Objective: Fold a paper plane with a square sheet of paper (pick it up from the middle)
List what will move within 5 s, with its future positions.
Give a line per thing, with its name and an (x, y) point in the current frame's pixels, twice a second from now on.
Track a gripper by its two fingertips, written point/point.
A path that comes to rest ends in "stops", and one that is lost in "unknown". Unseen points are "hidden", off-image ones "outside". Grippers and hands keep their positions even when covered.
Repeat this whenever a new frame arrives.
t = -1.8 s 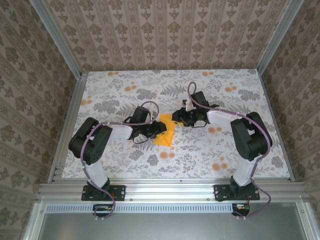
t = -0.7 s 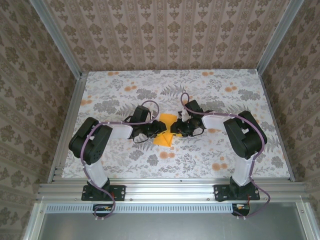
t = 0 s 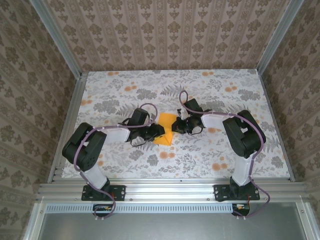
robot's left gripper: (161, 135)/(165, 133) (159, 140)/(161, 139) (160, 141)/(161, 140) (160, 141)/(161, 140) (160, 141)/(161, 141) (160, 141)/(161, 140) (160, 141)/(162, 140) (164, 130)/(166, 130) stops

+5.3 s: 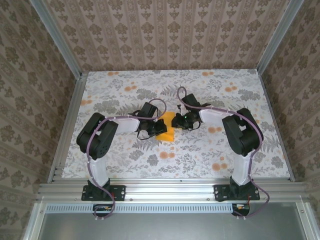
robot's left gripper: (165, 132)/(166, 131) (166, 132)/(166, 132) (166, 132)/(166, 132) (166, 132)/(167, 132) (166, 132)/(167, 132) (164, 131)/(165, 131) (158, 126)/(159, 126) (154, 119)/(155, 119) (162, 131)/(163, 131) stops
robot's right gripper: (172, 126)/(175, 127) (170, 129)/(171, 129) (171, 140)/(171, 140) (171, 138)/(172, 138) (172, 142)/(173, 142) (173, 143)/(174, 143) (173, 143)/(174, 143) (174, 144)/(174, 144) (174, 144)/(175, 144) (174, 142)/(175, 142) (166, 134)/(166, 135)

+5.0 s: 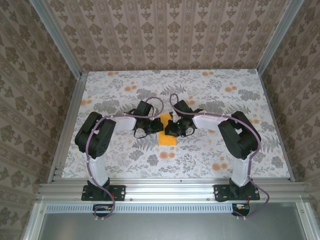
robot's left gripper: (163, 130)/(163, 130) (163, 130)/(163, 130) (163, 130)/(163, 130) (163, 129)/(163, 129) (164, 130)/(165, 130) (168, 136)/(169, 136) (168, 135)/(168, 135) (164, 131)/(164, 131) (160, 125)/(160, 125) (145, 117)/(149, 116) (146, 130)/(152, 126)
robot's right gripper: (166, 134)/(166, 135) (168, 138)/(169, 138) (178, 147)/(179, 147) (173, 139)/(173, 139) (173, 140)/(174, 140) (173, 140)/(173, 140) (173, 141)/(173, 141) (172, 140)/(173, 140) (172, 140)/(172, 140) (170, 136)/(174, 137) (170, 125)/(177, 125)

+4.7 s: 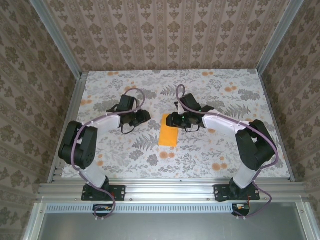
orange paper sheet: (169, 130) (169, 130) (169, 130) (169, 130) (169, 130) (168, 129) (155, 120) (136, 116) (136, 120) (152, 124) (157, 126)
robot's left gripper: (144, 121)/(149, 118) (150, 130)/(156, 126) (158, 135)/(164, 131) (161, 134)/(166, 130) (164, 132)/(167, 130) (166, 130)/(167, 129) (153, 122)/(153, 122) (131, 114)/(131, 114) (143, 123)/(144, 123) (158, 126)/(163, 128) (150, 113)/(163, 113)
robot's right gripper: (167, 124)/(173, 125) (172, 128)/(178, 128) (175, 130)/(178, 130) (177, 129)/(178, 129) (177, 129)/(178, 129) (176, 128)/(178, 129) (183, 112)/(196, 116) (192, 114)/(208, 120) (197, 113)/(212, 119) (198, 115)/(214, 122) (188, 121)/(203, 127)

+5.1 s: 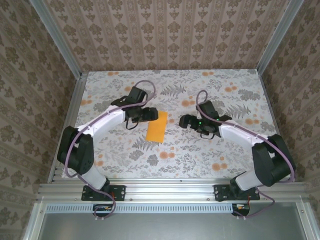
orange paper sheet: (157, 126) (157, 126) (159, 129) (166, 137) (167, 138) (166, 134) (167, 130) (169, 129) (172, 131) (174, 133) (174, 133)
robot's left gripper: (143, 118)/(155, 116) (145, 132)/(153, 128) (149, 138)/(158, 135) (152, 132)/(160, 129) (148, 135)/(158, 132) (148, 137)/(159, 134) (149, 135)/(159, 132) (152, 132)/(163, 130) (160, 141)/(171, 140) (164, 136)/(172, 135) (167, 129)/(170, 129)
robot's right gripper: (182, 123)/(196, 128) (168, 126)/(183, 130) (168, 125)/(182, 130) (170, 127)/(184, 132) (170, 128)/(184, 134) (170, 120)/(182, 126) (169, 116)/(182, 120) (173, 112)/(187, 116) (182, 114)/(196, 120) (187, 122)/(201, 129) (180, 132)/(191, 139)

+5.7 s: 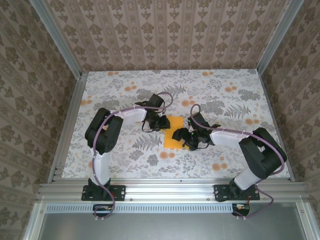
robot's right gripper: (173, 139)/(182, 146) (173, 142)/(180, 148) (175, 139)/(181, 144) (176, 138)/(180, 142) (177, 139)/(180, 141) (181, 144)/(181, 144) (185, 146)/(185, 146) (179, 139)/(179, 139) (173, 136)/(173, 137) stops

